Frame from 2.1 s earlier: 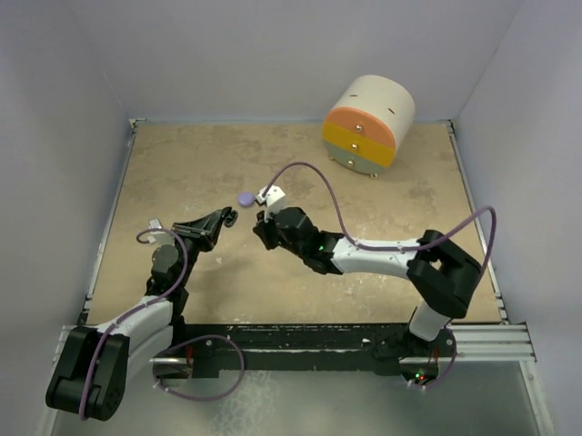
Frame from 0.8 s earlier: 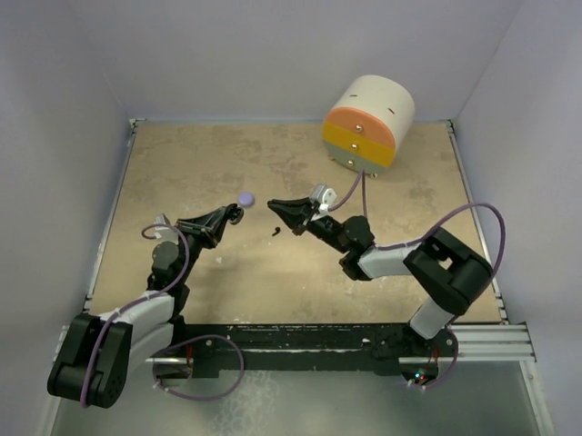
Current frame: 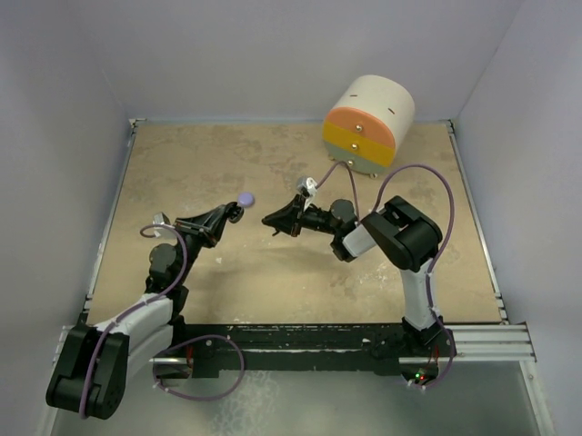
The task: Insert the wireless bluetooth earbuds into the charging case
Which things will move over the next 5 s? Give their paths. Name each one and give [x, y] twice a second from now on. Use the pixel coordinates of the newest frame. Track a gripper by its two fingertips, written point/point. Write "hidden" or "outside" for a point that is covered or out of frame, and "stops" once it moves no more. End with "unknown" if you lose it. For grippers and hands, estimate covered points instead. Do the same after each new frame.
black charging case: [235, 213] [238, 204] [242, 191] [245, 187] [248, 183] stops
black earbud: [263, 221] [257, 194] [256, 178] [255, 179] stops
robot's left gripper: [226, 208]/[225, 206] [229, 200]/[228, 198] [233, 187]/[231, 184] [237, 184]/[235, 182] [240, 180]/[238, 177] [242, 178]/[241, 175] stops
robot's right gripper: [264, 219]/[265, 218] [259, 192]/[259, 191] [258, 177]/[258, 176] [257, 176]/[257, 175] [257, 177]/[257, 176] [255, 176]/[255, 175] [255, 177]/[255, 176] [254, 178]/[255, 177] [254, 178]/[255, 177] [256, 178]/[257, 177] [258, 185]/[260, 177]

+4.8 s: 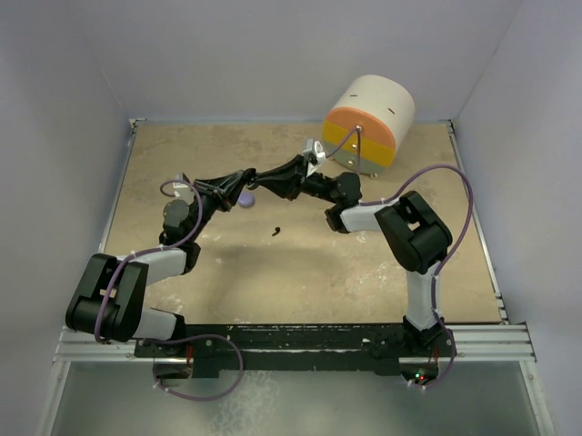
black charging case: [251, 180] [252, 187] [251, 194] stops
black earbud: [252, 180] [253, 186] [252, 192] [246, 192] hidden hidden hidden hidden [250, 194] stops
robot's left gripper: [245, 175]/[243, 172] [243, 176]/[242, 174] [243, 192]/[242, 189] [236, 190]/[235, 188] stops
robot's right gripper: [257, 180]/[258, 176] [263, 190]/[268, 173] [281, 201]/[296, 180] [248, 179]/[273, 156] [242, 186]/[271, 168] [240, 194]/[268, 177] [240, 199]/[266, 183] [242, 198]/[270, 183] [261, 194]/[290, 181] [266, 197]/[294, 184] [263, 200]/[291, 187]

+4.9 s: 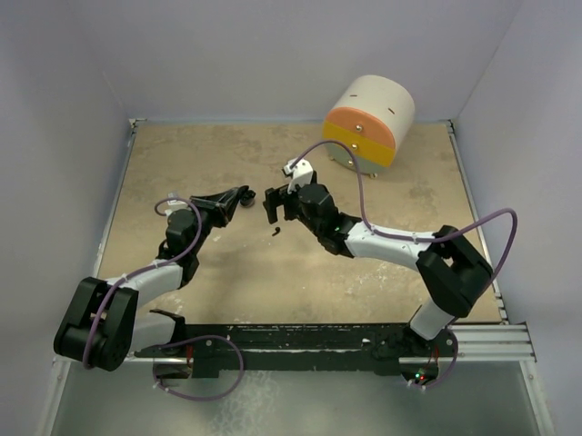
robot's right gripper: [265, 202]/[293, 189] [260, 198]/[288, 185] [256, 195]/[284, 182] [254, 194]/[282, 180] [251, 192]/[276, 178] [249, 196]/[267, 183] [249, 200]/[264, 189] [250, 199]/[262, 189] [251, 197]/[258, 191] stops

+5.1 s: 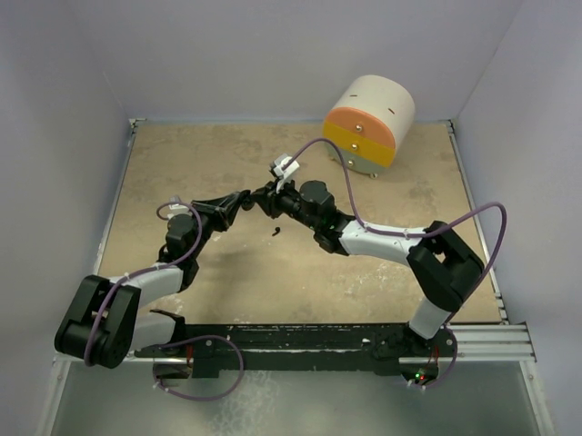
robot's right gripper: [252, 194]/[255, 191] [252, 193]/[255, 190] [252, 193]/[255, 191] [252, 193]/[255, 191] [252, 193]/[255, 190] [253, 193]/[256, 190] [246, 198]/[263, 183] [258, 187]/[279, 176] [262, 191]/[283, 182] [259, 194]/[278, 184] [253, 199]/[272, 188]

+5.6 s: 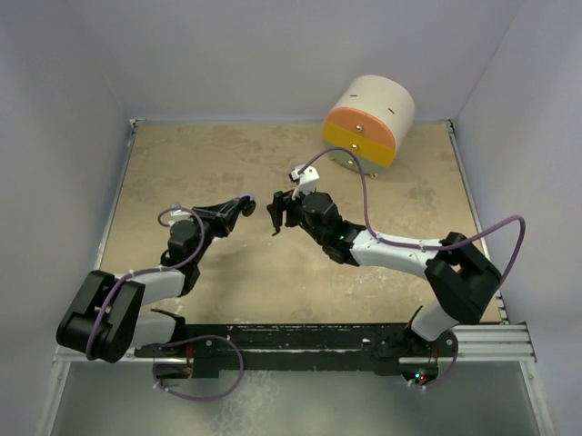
black charging case: [247, 207] [244, 212] [243, 214] [242, 215] [241, 216] stops
black earbud: [250, 204] [246, 209] [246, 211] [245, 213] [244, 213] stops
robot's left gripper: [239, 202]/[239, 199] [235, 207]/[234, 205] [234, 210]/[233, 207] [233, 211]/[232, 208] [232, 211]/[231, 209] stops
robot's right gripper: [268, 206]/[289, 198] [271, 228]/[285, 223] [270, 228]/[281, 224] [273, 227]/[283, 224] [273, 228]/[281, 225] stops

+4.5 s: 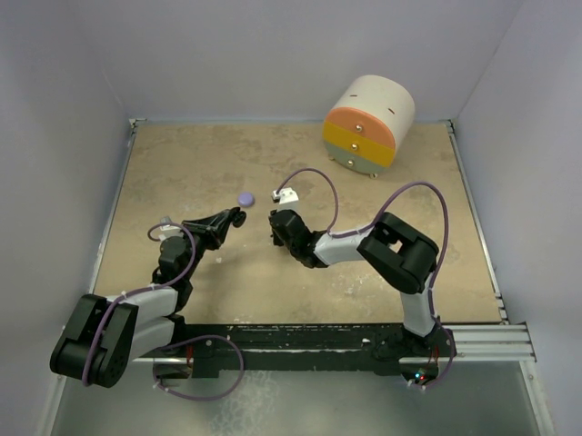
black earbud: [274, 233] hidden [274, 213] [274, 216] hidden hidden hidden hidden hidden hidden hidden
robot's right gripper: [275, 227]/[279, 227] [275, 227]/[278, 225] [271, 209]/[273, 206] [269, 210]/[270, 207] [271, 212]/[273, 208] [266, 209]/[276, 195] [260, 210]/[275, 204] [264, 218]/[281, 215] [263, 217]/[279, 215] [265, 213]/[279, 212] [267, 212]/[279, 211]

